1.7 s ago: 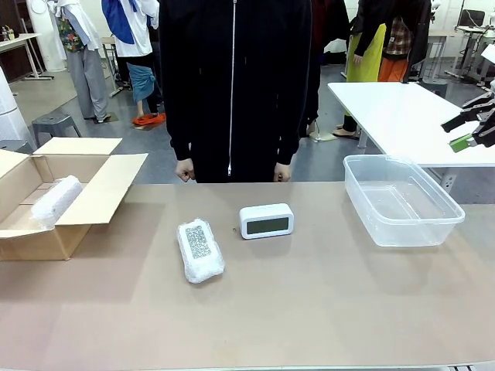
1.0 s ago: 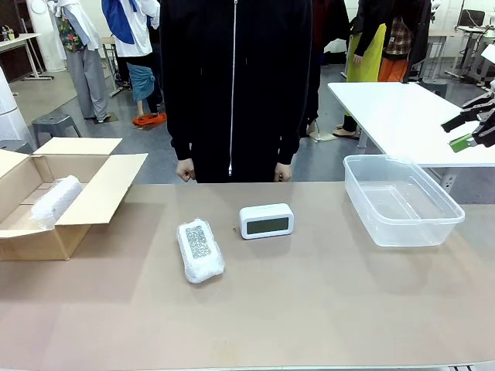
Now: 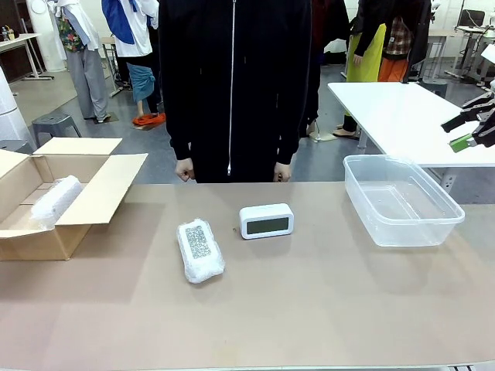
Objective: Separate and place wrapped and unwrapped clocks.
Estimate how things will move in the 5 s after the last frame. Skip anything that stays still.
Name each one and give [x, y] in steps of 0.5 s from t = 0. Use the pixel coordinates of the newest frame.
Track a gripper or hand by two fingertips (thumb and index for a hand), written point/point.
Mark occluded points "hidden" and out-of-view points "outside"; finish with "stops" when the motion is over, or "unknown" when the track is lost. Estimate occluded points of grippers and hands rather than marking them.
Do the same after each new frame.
hand on the left: [193, 179]/[186, 180] [205, 165]/[191, 177] [217, 151]/[195, 173] [219, 148]/[196, 171] [218, 147]/[195, 170] stops
hand on the right: [275, 181]/[280, 180] [277, 181]/[282, 180] [279, 181]/[284, 180] [284, 181]/[289, 179] [285, 181]/[290, 179] [283, 181]/[288, 180] [278, 181]/[284, 180] [274, 181]/[279, 180] stops
robot's left gripper: outside outside outside outside outside outside outside [26, 112]/[32, 94] [37, 108]/[37, 94] [73, 115]/[59, 105] [118, 145]/[98, 135]

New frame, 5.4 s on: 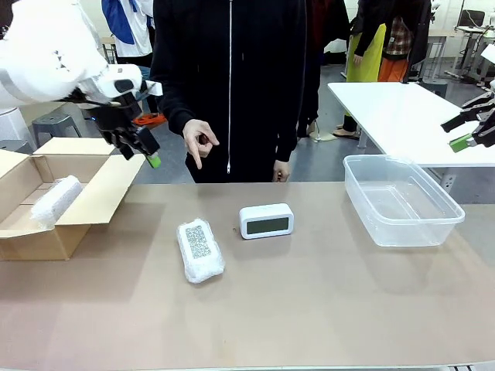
robot's left gripper: [153, 164]/[130, 156] [191, 185]/[166, 179] [203, 215]/[176, 207] [198, 217]/[169, 206] [199, 216]/[171, 206] [199, 216]/[171, 206] [199, 216]/[170, 206] [208, 221]/[172, 218] [219, 226]/[181, 231] [226, 237]/[189, 244] [223, 241]/[186, 247]

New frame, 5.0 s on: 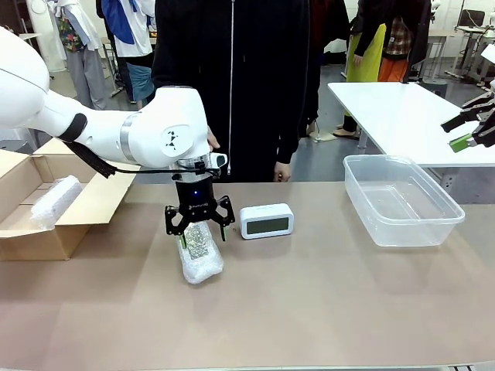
bubble-wrapped clock with QR label: [200, 252] [201, 251] [201, 251] [200, 251] [200, 250] [193, 248] [193, 248] [187, 240] [177, 222] [171, 207] [171, 197]
hand on the left: [219, 147]/[203, 172] [219, 146]/[202, 171] [218, 147]/[201, 171] [218, 147]/[201, 171] [218, 148]/[201, 171] [219, 148]/[201, 170] [207, 102]/[200, 106] [195, 166]/[188, 169] [193, 180]/[186, 181] stops
robot's left gripper: [223, 241]/[186, 247] [221, 239]/[183, 246] [215, 248]/[177, 255] [217, 248]/[180, 255] [215, 247]/[180, 252] [206, 247]/[180, 248] [197, 249]/[189, 249] [192, 244]/[187, 244] [192, 224]/[165, 222] [176, 203]/[167, 201] [185, 189]/[157, 184]

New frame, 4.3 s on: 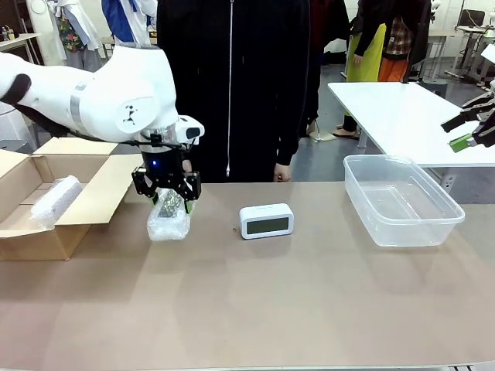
bubble-wrapped clock with QR label: [171, 210] [171, 201] [172, 192] [172, 188] [172, 188] [172, 188] [158, 179] [121, 162] [63, 146] [45, 163] [37, 190]
robot's left gripper: [182, 213]/[165, 211] [173, 192]/[168, 191] [186, 190]/[158, 186] [186, 190]/[158, 186] [186, 190]/[158, 186] [186, 190]/[158, 186] [184, 187]/[156, 182] [139, 162]/[109, 157] [79, 143]/[49, 137] [39, 156]/[7, 149] [45, 194]/[22, 185]

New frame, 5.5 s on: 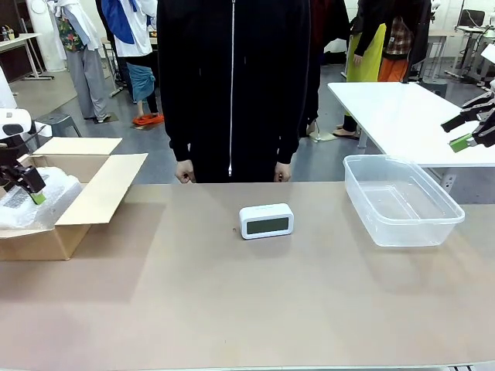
bubble-wrapped clock with QR label: [30, 202] [30, 202] [25, 207] [24, 220] [26, 228] stops
robot's left gripper: [42, 200]/[20, 193] [43, 201]/[21, 196] [45, 194]/[17, 189] [44, 190]/[15, 185] [30, 184]/outside [20, 184]/outside [20, 184]/outside [20, 184]/outside [20, 184]/outside [20, 184]/outside [17, 180]/outside

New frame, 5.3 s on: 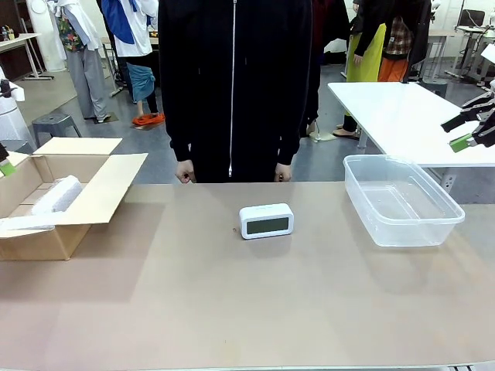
hand on the left: [195, 182]/[186, 182] [194, 182]/[186, 182] [194, 182]/[186, 182] [194, 182]/[186, 182] [194, 182]/[186, 182] [196, 178]/[188, 180] [206, 162]/[196, 165] [238, 124]/[230, 131] [247, 142]/[240, 164] stops
hand on the right: [275, 181]/[281, 180] [275, 181]/[281, 180] [275, 181]/[281, 180] [275, 181]/[281, 180] [275, 181]/[281, 180] [275, 181]/[281, 180] [275, 181]/[281, 180] [278, 181]/[283, 180] [284, 181]/[289, 179] [286, 181]/[292, 179] [288, 181]/[293, 179]
robot's left gripper: [13, 171]/outside outside outside outside/[15, 154] stops

